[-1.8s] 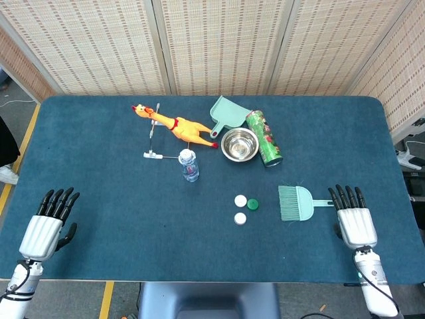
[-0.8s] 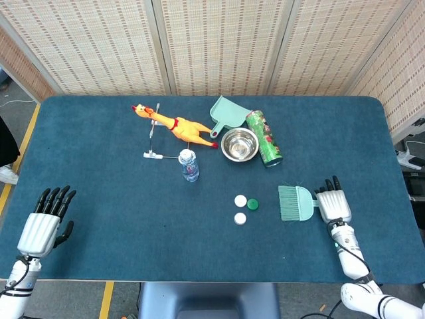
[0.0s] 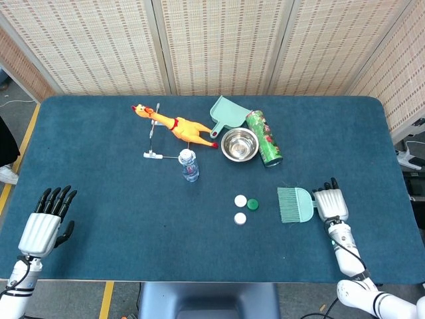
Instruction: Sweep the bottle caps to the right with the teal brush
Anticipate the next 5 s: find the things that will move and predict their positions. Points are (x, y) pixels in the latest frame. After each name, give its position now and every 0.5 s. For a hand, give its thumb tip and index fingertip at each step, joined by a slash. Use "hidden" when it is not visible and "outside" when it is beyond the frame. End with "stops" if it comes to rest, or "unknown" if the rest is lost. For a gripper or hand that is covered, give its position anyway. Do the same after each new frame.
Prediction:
teal brush: (302, 205) (301, 197) (294, 196) (262, 201) (238, 203) (235, 207) (246, 201) (264, 195) (290, 190) (316, 186) (287, 191)
white bottle cap: (240, 201) (240, 201) (240, 201) (240, 201) hidden hidden hidden hidden hidden (300, 175) hidden
green bottle cap: (252, 204) (252, 204) (252, 204) hidden hidden hidden hidden hidden (261, 207) stops
left robot hand: (72, 221)/(76, 191) (74, 221)/(78, 191) (74, 224)/(78, 193) (74, 225)/(78, 194) (73, 225)/(77, 195) (74, 225)/(77, 194) (75, 224)/(78, 194) (75, 225)/(79, 195) (78, 226)/(83, 196) stops
right robot hand: (321, 208)/(313, 191) (321, 203)/(314, 187) (313, 201)/(307, 185) (280, 201)/(271, 186) (255, 197)/(258, 183) (253, 200)/(250, 189) (262, 193)/(260, 183) (282, 188)/(280, 177) (308, 185)/(306, 173) (335, 182)/(336, 171) (310, 185)/(311, 174)

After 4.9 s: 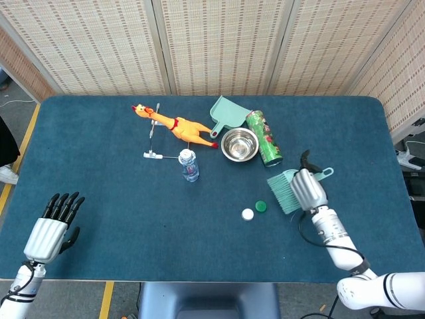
teal brush: (296, 188) (252, 203) (244, 200) (254, 197) (278, 190) (306, 183) (321, 177) (299, 180) (298, 179) (304, 178) (306, 180)
white bottle cap: (247, 215) hidden hidden hidden hidden hidden hidden (314, 192) (314, 192) hidden hidden
green bottle cap: (261, 207) hidden (261, 207) hidden hidden hidden (289, 188) hidden hidden hidden hidden
right robot hand: (319, 183)/(322, 171) (271, 196)/(269, 185) (258, 193)/(254, 184) (267, 191)/(262, 183) (291, 185)/(287, 176) (321, 179)/(317, 169) (336, 173)/(335, 163) (316, 175)/(315, 165) (313, 175)/(311, 165) (321, 174)/(320, 164) (326, 176)/(329, 166)

